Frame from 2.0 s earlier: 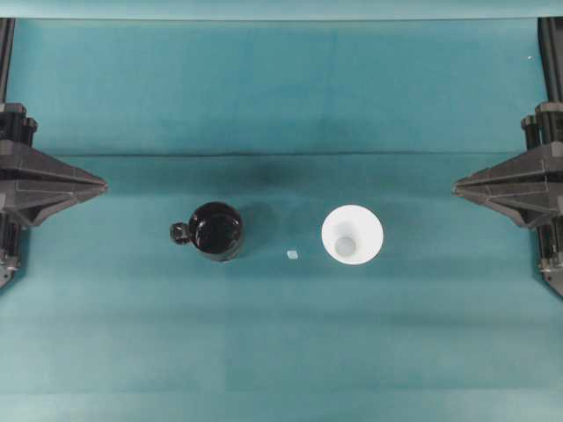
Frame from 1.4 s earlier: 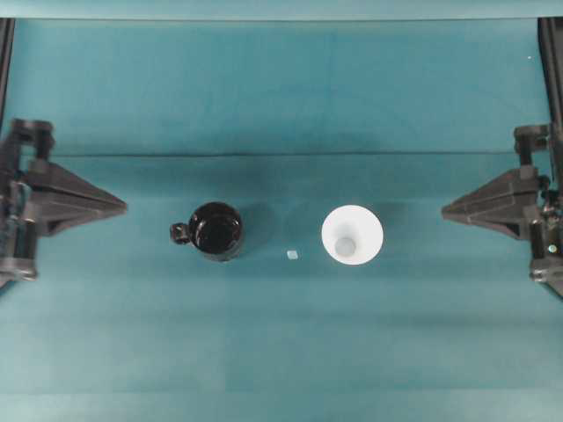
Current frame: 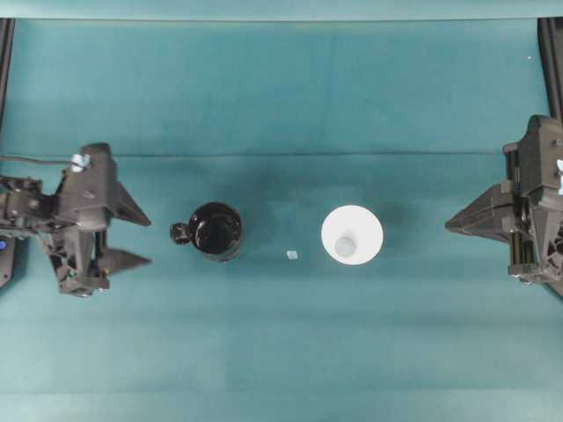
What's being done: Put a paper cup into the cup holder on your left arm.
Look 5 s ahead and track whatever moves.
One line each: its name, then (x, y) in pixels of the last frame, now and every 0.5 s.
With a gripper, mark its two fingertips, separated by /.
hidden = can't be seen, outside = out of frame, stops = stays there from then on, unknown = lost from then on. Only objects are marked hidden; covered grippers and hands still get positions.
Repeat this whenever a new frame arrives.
black cup holder with handle: (214, 231) (214, 231) (214, 231) (214, 231) (214, 231) (214, 232) (238, 230) (264, 228) (286, 227) (290, 226) (291, 227)
robot's left gripper: (150, 220)/(150, 263) (169, 214)/(172, 266) (176, 209)/(181, 259) (183, 209)/(189, 258) (184, 211)/(189, 258) (187, 226)/(188, 242) (213, 220)/(213, 237) (245, 217)/(246, 234) (259, 218)/(260, 235) (261, 216)/(262, 233) (269, 217)/(270, 234)

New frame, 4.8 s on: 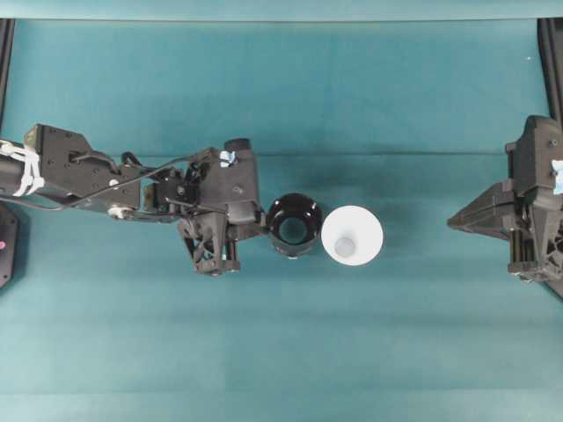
robot's left gripper: (266, 216)/(267, 233) (266, 222)/(267, 239) (260, 225)/(261, 242) (261, 222)/(262, 238) (261, 222)/(262, 238) (260, 207)/(263, 255) (253, 203)/(256, 254) (221, 202)/(223, 255) (220, 204)/(221, 256) stops
robot's right gripper: (457, 225)/(457, 223) (457, 225)/(457, 223) (457, 225)/(457, 224) (457, 225)/(457, 224) (457, 224)/(457, 223) (457, 224)/(457, 223) (468, 229)/(468, 227) (444, 239)/(446, 209) (377, 224)/(387, 171) (360, 225)/(371, 174) (351, 232)/(361, 183)

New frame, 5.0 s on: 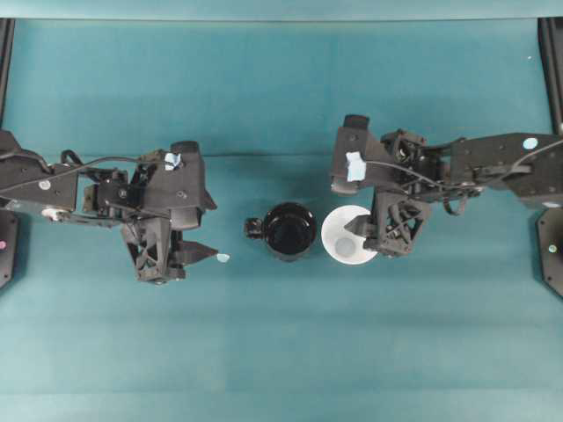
white paper cup: (352, 235) (352, 235) (356, 239) (344, 226) (325, 214) (292, 215) (290, 223) (289, 224) stops
robot's right gripper: (351, 232)/(361, 183) (349, 227)/(357, 189) (355, 215)/(355, 215) (371, 202)/(371, 202) (327, 185)/(327, 185) (298, 192)/(298, 192) (299, 199)/(299, 199) (296, 199)/(296, 199) (296, 201)/(298, 195) (288, 217)/(302, 177) (280, 212)/(299, 169)

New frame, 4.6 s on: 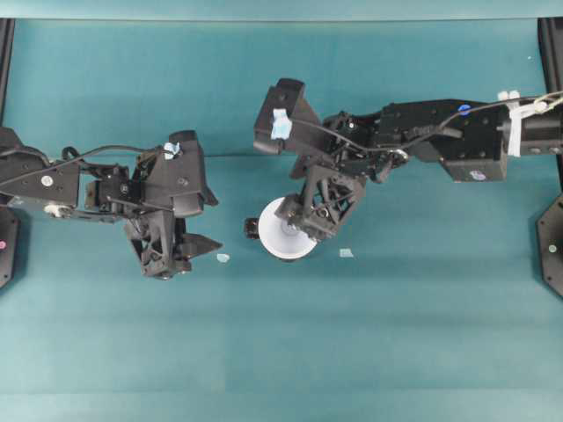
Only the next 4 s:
robot's left gripper: (219, 200)/(223, 251) (219, 200)/(223, 252) (218, 200)/(223, 251) (219, 201)/(223, 252) (218, 204)/(222, 256) (218, 213)/(219, 265) stops
robot's right gripper: (286, 217)/(303, 174) (284, 212)/(303, 170) (311, 221)/(327, 175) (334, 227)/(347, 181) (379, 237)/(387, 187) (397, 241)/(404, 191) stops

